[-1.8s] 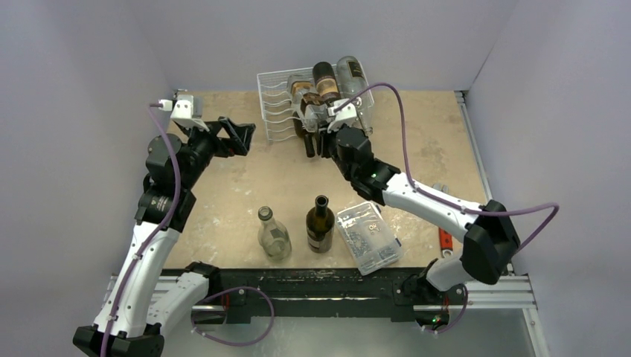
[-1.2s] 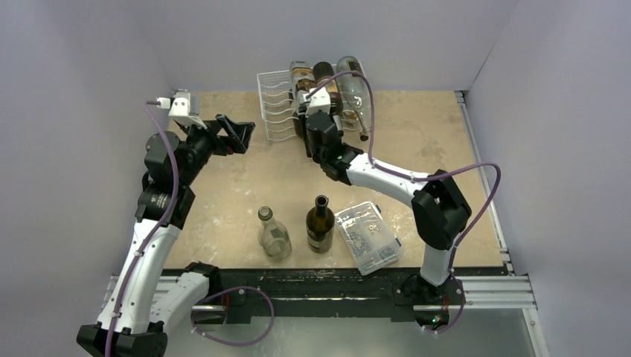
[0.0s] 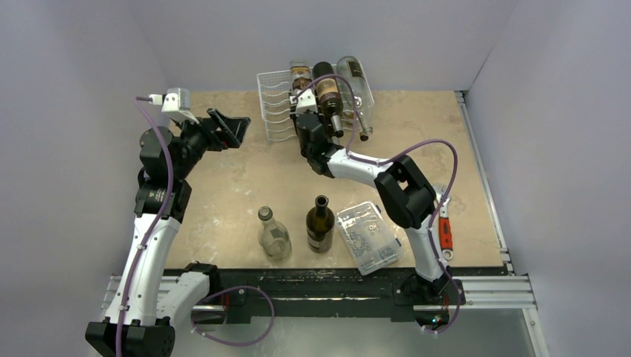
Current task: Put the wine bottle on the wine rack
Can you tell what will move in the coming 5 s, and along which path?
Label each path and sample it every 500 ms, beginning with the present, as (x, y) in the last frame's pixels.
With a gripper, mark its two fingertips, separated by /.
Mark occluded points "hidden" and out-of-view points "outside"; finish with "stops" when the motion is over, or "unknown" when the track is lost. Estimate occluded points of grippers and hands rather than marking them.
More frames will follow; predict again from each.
dark green wine bottle: (319, 227) (319, 227) (319, 227) (319, 227) (319, 227) (319, 227) (319, 227) (319, 227) (320, 226) (321, 222) (312, 186)
robot's left gripper: (220, 118)/(248, 118) (221, 118)/(248, 118) (221, 118)/(248, 118) (221, 118)/(248, 118) (221, 118)/(247, 118) (222, 119)/(248, 118) (225, 121)/(251, 120) (233, 125)/(260, 126) stops
robot's right gripper: (301, 112)/(309, 110) (303, 115)/(311, 114) (302, 120)/(309, 118) (296, 120)/(314, 117) (298, 110)/(323, 106) (312, 112)/(340, 106) (318, 149)/(342, 133) (307, 195)/(328, 170) (314, 212)/(332, 193) (315, 207)/(322, 200) (310, 164)/(319, 160)

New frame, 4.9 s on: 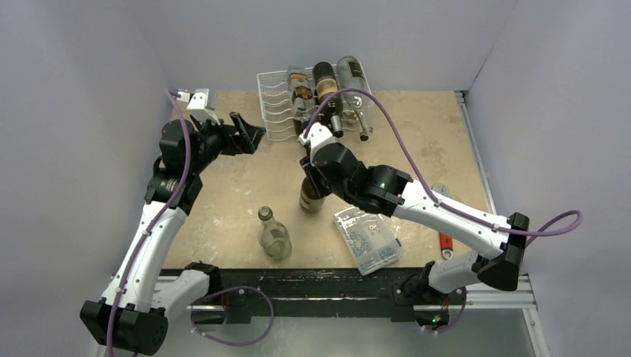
dark green wine bottle: (314, 188) (297, 170) (291, 178) (284, 184) (275, 180) (278, 173) (286, 164) (289, 160) stops
robot's right gripper: (310, 176)/(319, 171) (295, 151)/(303, 146) (299, 170)/(307, 166) (309, 206)/(312, 204) (300, 206)/(305, 201) (301, 216)/(313, 205) (296, 196)/(317, 178) (314, 190)/(334, 175) (309, 197)/(320, 188) (303, 193)/(310, 187) (306, 199)/(312, 195)

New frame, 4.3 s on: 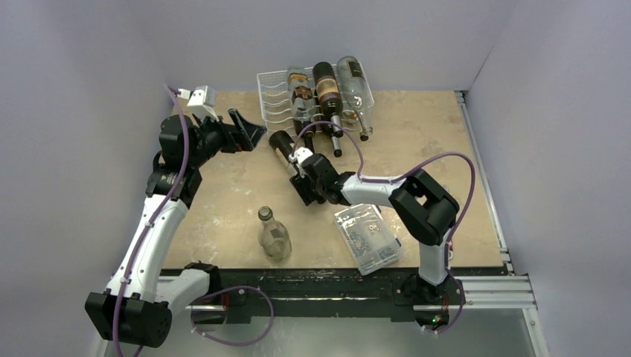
dark green wine bottle: (289, 157) (291, 158) (294, 160) (292, 156) (286, 146) (281, 134) (279, 125) (277, 120) stops
robot's right gripper: (303, 196)/(315, 186) (307, 199)/(313, 195) (305, 196)/(312, 193) (302, 185)/(309, 182) (296, 177)/(303, 175) (289, 166)/(297, 165) (285, 156)/(292, 155) (280, 150)/(288, 149) (280, 148)/(287, 147) (279, 139)/(299, 137) (295, 165)/(318, 157)

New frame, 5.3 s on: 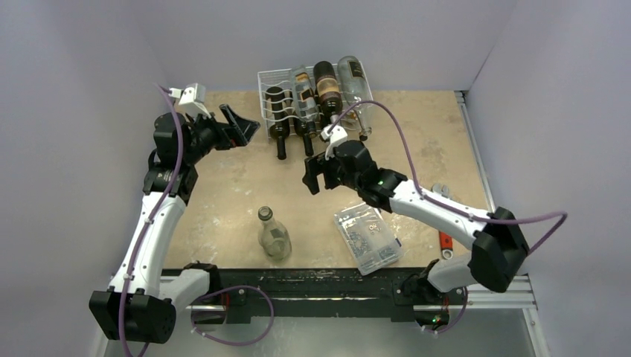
clear glass wine bottle: (274, 237) (274, 237) (274, 237) (274, 237) (282, 222) (292, 204) (298, 199) (297, 200) (297, 200) (308, 200) (332, 195)
robot's right gripper: (304, 179)/(327, 167) (291, 193)/(308, 166) (256, 233)/(272, 198) (259, 224)/(275, 198) (260, 225)/(267, 214) (282, 193)/(290, 185) (291, 177)/(301, 170) (301, 185)/(311, 180) (312, 214)/(319, 209) (306, 222)/(314, 216) (307, 230)/(327, 216)

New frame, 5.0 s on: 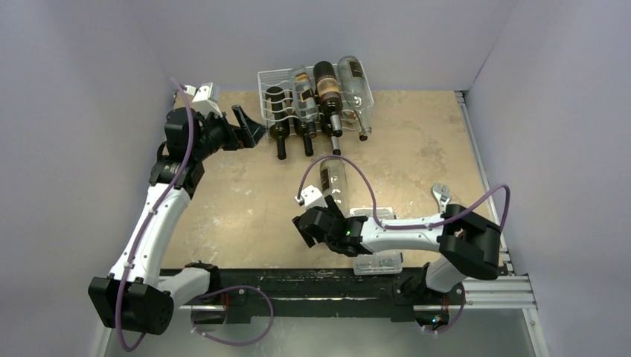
clear glass wine bottle: (334, 194) (341, 194) (341, 194) (332, 195) (320, 196) (308, 201) (298, 200) (288, 178) (288, 146) (283, 115) (279, 103)
robot's right gripper: (308, 229)/(328, 216) (322, 214)/(347, 206) (318, 224)/(339, 223) (319, 223)/(334, 222) (319, 228)/(331, 226) (310, 241)/(320, 238) (307, 237)/(317, 234) (292, 218)/(302, 215) (288, 181)/(299, 180) (278, 146)/(289, 146) (274, 128)/(284, 130)

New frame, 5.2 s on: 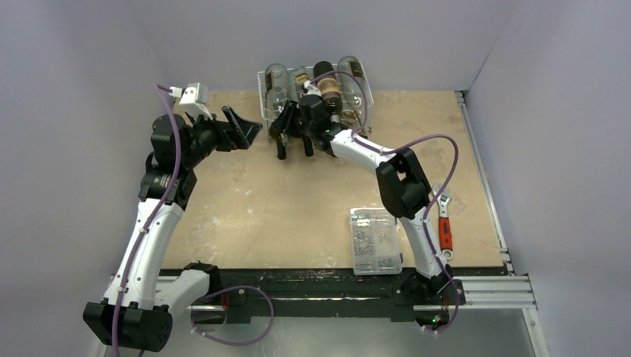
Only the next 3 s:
robot's left gripper: (235, 124)/(260, 124) (235, 124)/(260, 124) (234, 124)/(259, 123) (234, 123)/(259, 122) (243, 125)/(269, 129) (238, 128)/(266, 137) (175, 147)/(211, 164)
robot's right gripper: (274, 124)/(283, 127) (266, 121)/(277, 124) (264, 117)/(284, 123) (279, 125)/(300, 127) (342, 149)/(369, 142) (390, 162)/(421, 157) (446, 158)/(480, 158)

